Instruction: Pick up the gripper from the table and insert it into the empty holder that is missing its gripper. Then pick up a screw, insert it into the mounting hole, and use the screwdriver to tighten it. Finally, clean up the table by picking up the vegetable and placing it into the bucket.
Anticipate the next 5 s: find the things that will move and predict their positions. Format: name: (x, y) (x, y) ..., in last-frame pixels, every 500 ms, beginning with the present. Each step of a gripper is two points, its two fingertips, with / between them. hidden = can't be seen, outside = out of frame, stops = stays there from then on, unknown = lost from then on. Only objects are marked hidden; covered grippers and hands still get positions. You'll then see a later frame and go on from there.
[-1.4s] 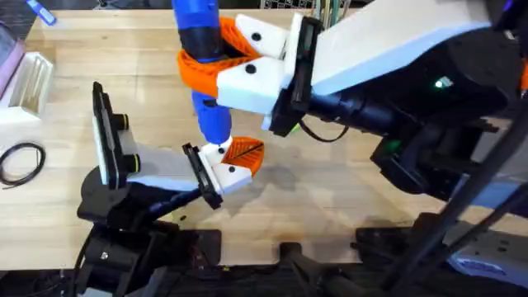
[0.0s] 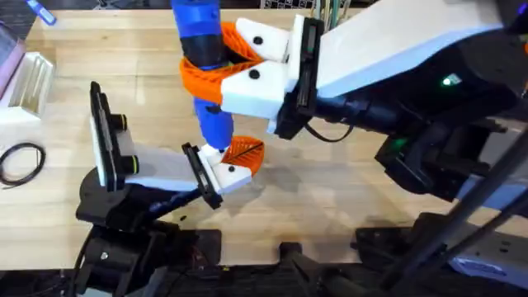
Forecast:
blue electric screwdriver: (206, 71) (207, 68) (210, 45) (273, 42) (320, 40) hidden (326, 82) stops
left gripper: (262, 143)/(264, 145) (262, 143)/(264, 145) (262, 143)/(264, 145) (262, 143)/(264, 145) (262, 143)/(264, 145) (259, 138)/(268, 151) (252, 128)/(275, 163) (237, 124)/(269, 156) (224, 129)/(259, 154) (218, 141)/(252, 160) (220, 148)/(253, 163)
right gripper: (182, 60)/(193, 35) (184, 59)/(196, 33) (182, 23)/(195, 1) (257, 37)/(264, 19) (312, 63)/(314, 47) (308, 92)/(313, 65) (303, 95)/(310, 58) (298, 81)/(304, 52) (295, 76)/(301, 48) stops

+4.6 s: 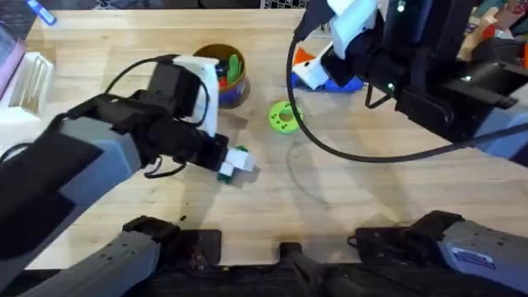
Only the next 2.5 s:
green toy vegetable: (233, 164) (233, 164) (232, 166) (231, 169) (223, 91) (216, 66)
left gripper: (217, 144)/(250, 161) (220, 149)/(253, 164) (224, 155)/(248, 165) (227, 161)/(240, 166) (218, 85)/(230, 87) (204, 50)/(224, 52)

